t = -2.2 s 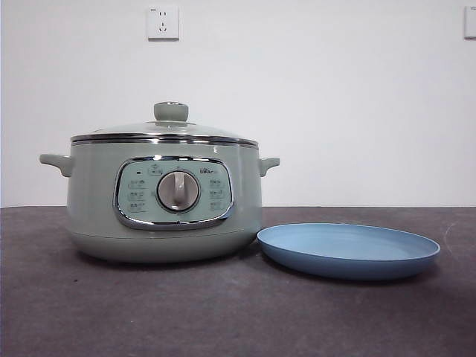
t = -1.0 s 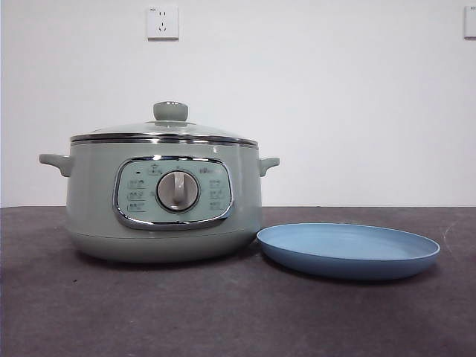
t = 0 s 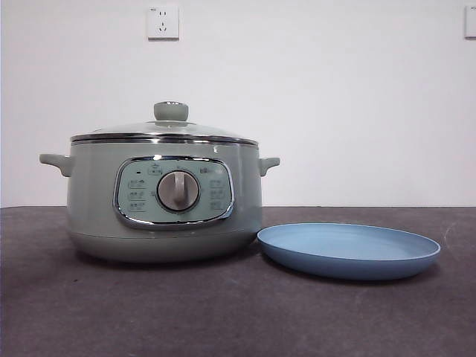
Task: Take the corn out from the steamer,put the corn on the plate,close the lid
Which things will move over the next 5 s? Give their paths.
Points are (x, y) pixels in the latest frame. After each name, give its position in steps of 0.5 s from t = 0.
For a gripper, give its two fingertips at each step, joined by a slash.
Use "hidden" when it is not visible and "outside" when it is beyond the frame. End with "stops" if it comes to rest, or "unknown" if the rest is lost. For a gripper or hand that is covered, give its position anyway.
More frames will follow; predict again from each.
glass lid with knob: (164, 128) (164, 128) (164, 128) (164, 128) (164, 128) (164, 128) (164, 128) (164, 125) (163, 110) (157, 43) hidden
left gripper: outside outside outside (65, 26)/(110, 8) (132, 68)/(175, 49) (157, 106)/(199, 98) (159, 120)/(199, 121) (165, 118)/(196, 119) (164, 101)/(194, 102) (155, 28)/(187, 28) outside
right gripper: outside outside outside outside (467, 4)/(469, 9) (467, 4)/(469, 9) (467, 4)/(469, 9) (467, 4)/(469, 9) (466, 5)/(468, 10) (447, 6)/(454, 15) (355, 0)/(389, 27)

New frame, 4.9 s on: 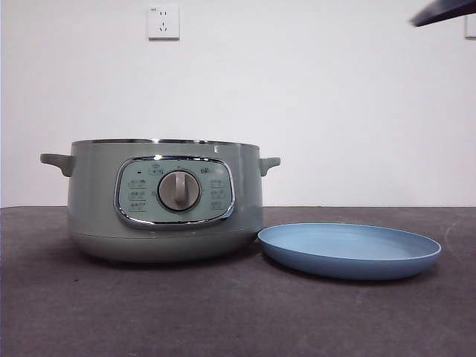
yellow corn cob: hidden hidden hidden hidden hidden hidden (216, 142) (308, 124) (339, 203) (349, 241) (350, 240)
right gripper: (383, 0)/(411, 23) (248, 0)/(303, 43) (160, 54)/(221, 87) (136, 158)/(195, 172) (141, 190)/(190, 199) (156, 175)/(182, 176) (192, 141)/(219, 135) (281, 128)/(309, 117) (311, 201)/(336, 196) (322, 198)/(360, 202) (337, 89)/(401, 106)

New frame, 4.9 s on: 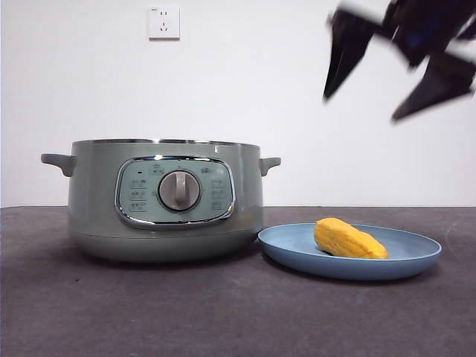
glass lid with knob: hidden (121, 43) (157, 95) (165, 117) (168, 126) (164, 128) stops
left gripper: outside (122, 22)/(159, 19) (156, 79)/(189, 77) (164, 108)/(196, 108) (167, 119)/(199, 118) (164, 120)/(196, 121) (164, 121)/(196, 121) (149, 101)/(194, 96) (121, 46)/(169, 34) (65, 0)/(112, 0) outside
right gripper: (325, 101)/(393, 120) (424, 0)/(458, 4) outside outside outside outside outside outside outside outside outside

